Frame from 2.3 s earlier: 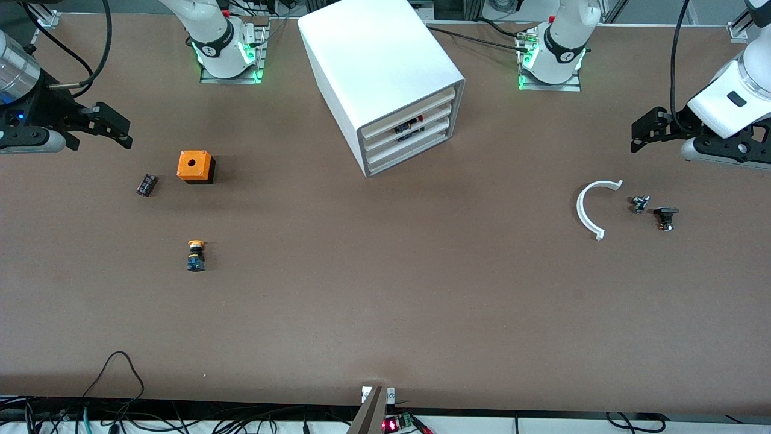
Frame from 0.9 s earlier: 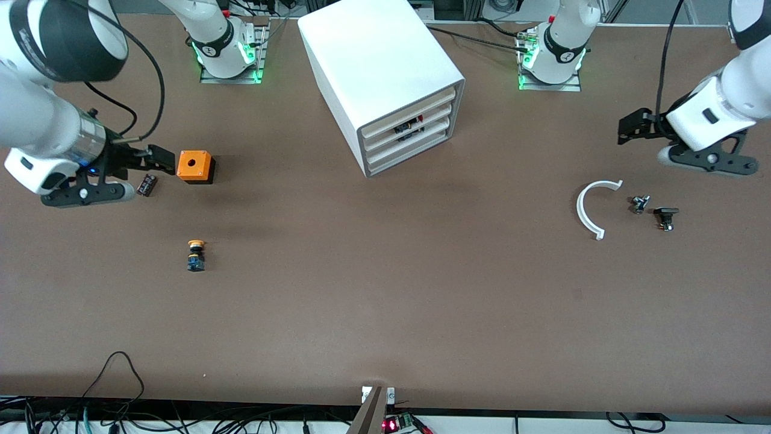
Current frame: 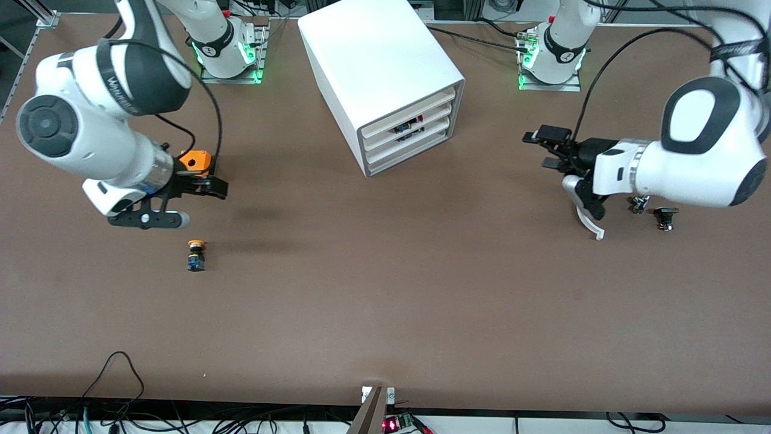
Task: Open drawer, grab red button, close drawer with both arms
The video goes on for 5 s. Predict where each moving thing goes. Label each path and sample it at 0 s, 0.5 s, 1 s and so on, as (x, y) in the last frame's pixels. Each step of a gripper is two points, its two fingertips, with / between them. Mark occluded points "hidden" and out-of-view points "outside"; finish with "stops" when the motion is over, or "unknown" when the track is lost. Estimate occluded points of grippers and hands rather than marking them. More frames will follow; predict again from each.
red push button: (407, 124) (407, 124) (407, 124) (407, 124) (409, 128) (420, 148) (426, 160) (426, 160) (426, 160) (421, 163) (412, 168)
white cabinet drawer: (393, 99) (393, 99) (393, 99) (393, 99) (395, 103) (406, 123) (412, 135) stops
robot's left gripper: (523, 138)/(540, 162) (468, 140)/(474, 163) (446, 120)/(448, 136) (431, 113)/(432, 122) (433, 122)/(434, 125) (451, 156)/(452, 159) (458, 164)/(460, 175) (489, 157)/(499, 172) (538, 154)/(563, 170) (588, 169)/(627, 178) (621, 184)/(667, 189)
robot's right gripper: (183, 194)/(223, 196) (239, 188)/(277, 199) (275, 183)/(310, 202) (313, 178)/(343, 203) (331, 180)/(357, 209) (369, 169)/(392, 200) (403, 155)/(424, 184) (411, 148)/(431, 174) (416, 151)/(431, 171) (419, 159)/(428, 170) (415, 166)/(424, 177)

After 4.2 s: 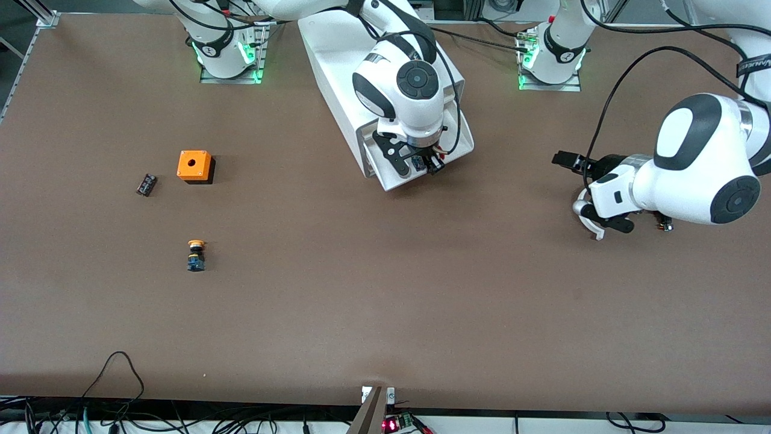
red push button: (426, 160) (417, 165) (409, 170) (372, 190) (294, 221) (243, 253) (244, 256) stops
white cabinet drawer: (412, 135) (413, 136) (413, 136) (413, 136) (413, 136) (412, 134) (397, 109) (393, 99) stops
robot's left gripper: (554, 158)/(584, 171) (614, 176)/(658, 184) (608, 198)/(652, 196) (534, 225)/(570, 215) (456, 205)/(486, 194) (427, 180)/(455, 169) (408, 160)/(438, 149) (399, 143)/(428, 133) (412, 148)/(444, 137) (495, 179)/(536, 176) (594, 187)/(642, 194)
robot's right gripper: (417, 154)/(430, 171) (419, 160)/(427, 171) (408, 169)/(417, 180) (358, 194)/(372, 202) (281, 229)/(298, 232) (235, 263)/(251, 262) (237, 264)/(251, 263) (234, 267)/(248, 266) (216, 275)/(249, 272) (182, 268)/(221, 265) (136, 224)/(179, 224)

